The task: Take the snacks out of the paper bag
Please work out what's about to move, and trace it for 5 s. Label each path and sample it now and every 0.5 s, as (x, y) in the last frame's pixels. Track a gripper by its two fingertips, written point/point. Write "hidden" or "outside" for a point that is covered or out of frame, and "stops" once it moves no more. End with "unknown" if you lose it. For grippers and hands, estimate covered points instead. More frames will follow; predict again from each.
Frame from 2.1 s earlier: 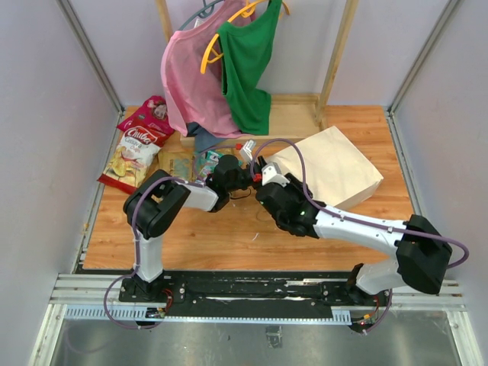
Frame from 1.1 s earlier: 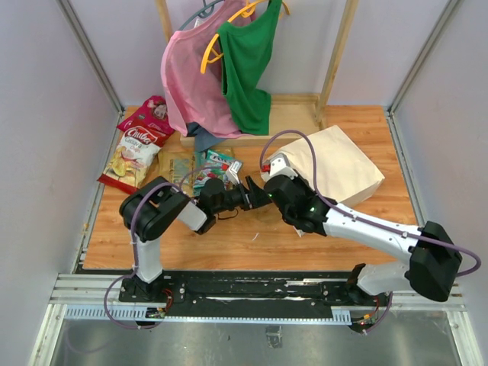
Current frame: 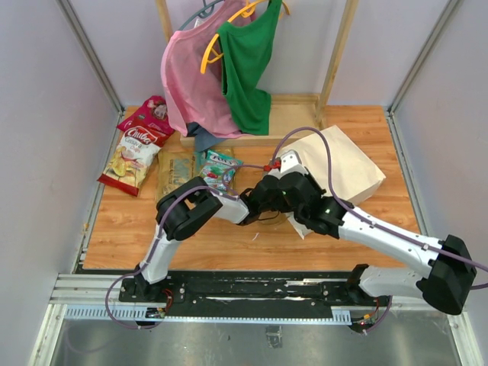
green and yellow snack packet: hidden hidden hidden (290, 199) (258, 189) (224, 179) (184, 177) (132, 194) (132, 210) (130, 218) (130, 219)
robot's left gripper: (301, 205)/(311, 203) (310, 206)/(316, 206) (309, 205)/(309, 205) (288, 207)/(288, 207) (242, 198)/(242, 198) (190, 179)/(190, 179) (182, 166)/(182, 166) (129, 187)/(129, 187) (132, 213)/(134, 206) (131, 213)/(137, 189) (150, 193)/(156, 173)
robot's right gripper: (309, 178)/(310, 178) (310, 179)/(311, 179) (311, 179)/(311, 179) (311, 180)/(313, 179) (312, 180)/(313, 180) (310, 181)/(311, 181) (310, 181)/(311, 181) (309, 182)/(310, 181) (307, 184)/(308, 183) (306, 185)/(308, 184) (289, 192)/(316, 178)

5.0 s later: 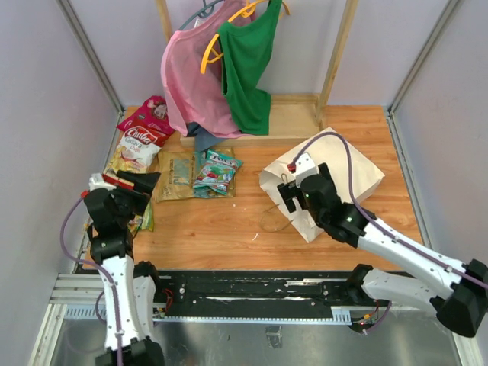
paper bag: (321, 182) (320, 182) (320, 182) (320, 182) (320, 182) (320, 182) (321, 182) (324, 183) (326, 184) (327, 180) (328, 175)
robot's left gripper: (152, 193)/(159, 173) (228, 180)/(248, 174) (237, 168)/(257, 166) (245, 196)/(265, 197) (249, 199)/(268, 200) (249, 201)/(268, 201) (252, 203)/(271, 203) (271, 208)/(287, 211) (292, 221)/(296, 221) (304, 193)/(308, 191) (303, 169)/(310, 168)
robot's right gripper: (289, 192)/(316, 178) (276, 202)/(300, 182) (350, 166)/(373, 180) (360, 194)/(366, 203) (358, 194)/(361, 201) (359, 196)/(359, 197) (361, 194)/(361, 194) (370, 189)/(370, 190) stops

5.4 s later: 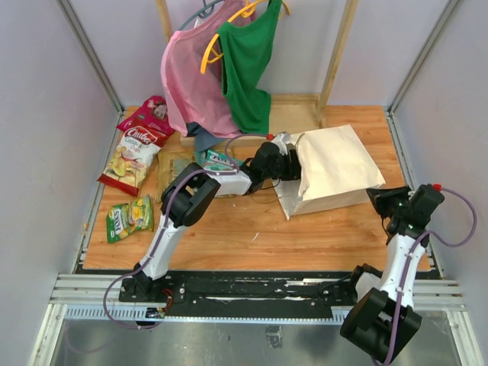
paper bag: (328, 170) (336, 167) (344, 169) (343, 170) (341, 172) stops
orange candy packet: hidden hidden hidden hidden hidden hidden (276, 196) (254, 202) (227, 207) (196, 219) (184, 218)
robot's left gripper: (303, 174)/(311, 173) (318, 174)/(325, 174) (317, 178)/(332, 177) (325, 174)/(336, 170) (317, 180)/(317, 180) (294, 181)/(294, 181) (269, 194)/(269, 194) (244, 195)/(244, 195) (217, 197)/(217, 197) (183, 205)/(183, 205) (160, 219)/(160, 219)
robot's right gripper: (369, 189)/(369, 191) (381, 194)/(382, 194) (391, 191)/(391, 193) (387, 179)/(391, 199) (386, 178)/(390, 199) (385, 179)/(388, 200) (385, 178)/(388, 200) (382, 174)/(388, 197) (370, 167)/(383, 189) (369, 170)/(383, 192) (366, 170)/(380, 191)

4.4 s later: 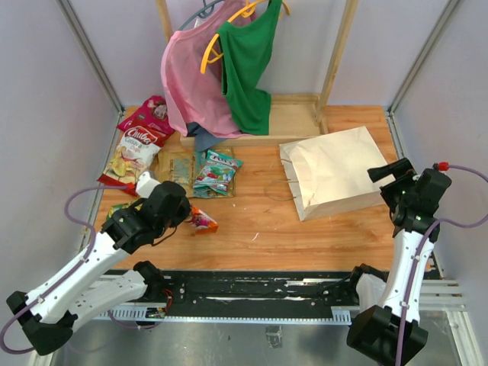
orange candy packet: (198, 219) (185, 218) (172, 212) (182, 218) (188, 223) stops
robot's left gripper: (189, 205)/(189, 205) (161, 220)/(161, 220) (159, 196)/(159, 196) (166, 203)/(166, 203) (165, 203)/(170, 177) (212, 177)/(226, 168) (252, 178)/(265, 178) (236, 183)/(245, 180) stops
robot's right gripper: (370, 170)/(384, 192) (366, 170)/(381, 191) (363, 171)/(378, 191) (362, 171)/(377, 192) (361, 172)/(377, 193) (359, 173)/(375, 193) (312, 166)/(341, 164) (280, 183)/(301, 166) (283, 172)/(300, 158) (292, 169)/(306, 157) (297, 163)/(301, 160)

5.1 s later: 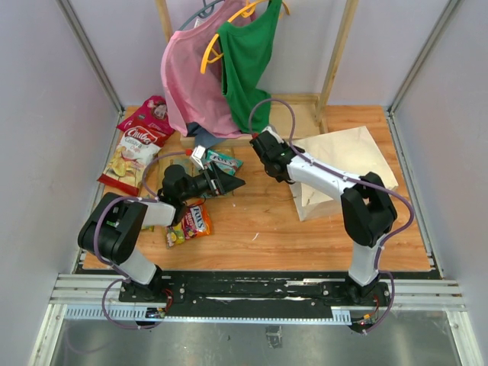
paper bag: (337, 172) (340, 175) (338, 180) (340, 180) (343, 181) (344, 181) (344, 182) (342, 182) (344, 178) (348, 179) (353, 183)
blue snack bag: hidden hidden hidden hidden hidden hidden hidden (325, 195) (318, 197) (299, 194) (258, 197)
robot's left gripper: (237, 183)/(244, 182) (242, 186)/(252, 186) (280, 191)/(290, 192) (303, 185)/(314, 184) (312, 189)/(323, 187) (314, 185)/(321, 184) (321, 181)/(322, 181) (311, 184)/(311, 184) (302, 180)/(302, 180) (289, 177)/(289, 177) (269, 166)/(269, 166)
robot's right gripper: (298, 162)/(301, 160) (306, 156)/(306, 155) (310, 158)/(311, 158) (311, 162)/(312, 162) (313, 164)/(314, 164) (313, 165)/(314, 164) (313, 165)/(314, 165) (315, 164)/(316, 164) (320, 164)/(321, 164) (323, 165)/(324, 164) (325, 166)/(326, 165)

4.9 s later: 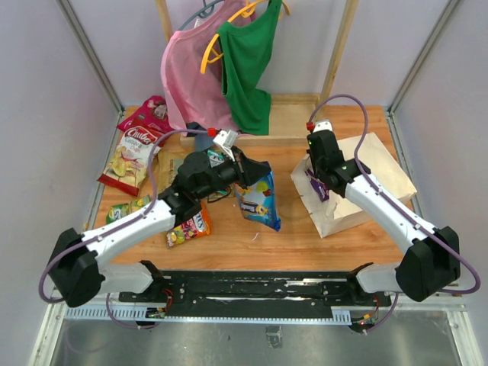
paper bag: (353, 183) (353, 183) (354, 184) (354, 184) (354, 184) (360, 185) (365, 190) (363, 195) (351, 196) (350, 198) (358, 198)
blue snack bag: (258, 198) (260, 188) (265, 180) (268, 178) (269, 179) (266, 177) (265, 176) (263, 176) (260, 174) stops
purple snack packet: (319, 185) (319, 185) (318, 185) (318, 185) (318, 185) (325, 186) (329, 188) (326, 192) (315, 196) (316, 197) (321, 197)
robot's left gripper: (270, 166)/(270, 166) (253, 163)/(253, 163) (259, 151)/(263, 152) (267, 150)/(284, 155) (279, 185)/(279, 185) (266, 186)/(266, 186) (256, 168)/(270, 172) (290, 189)/(303, 193) (297, 191)/(310, 195) (296, 200)/(311, 203) (302, 195)/(317, 198)
robot's right gripper: (325, 166)/(326, 165) (324, 166)/(325, 166) (323, 170)/(324, 169) (323, 170)/(324, 169) (323, 170)/(324, 170) (329, 170)/(330, 170) (343, 172)/(344, 172) (329, 174)/(331, 174) (315, 175)/(316, 174) (322, 177)/(323, 177) (326, 179)/(326, 179)

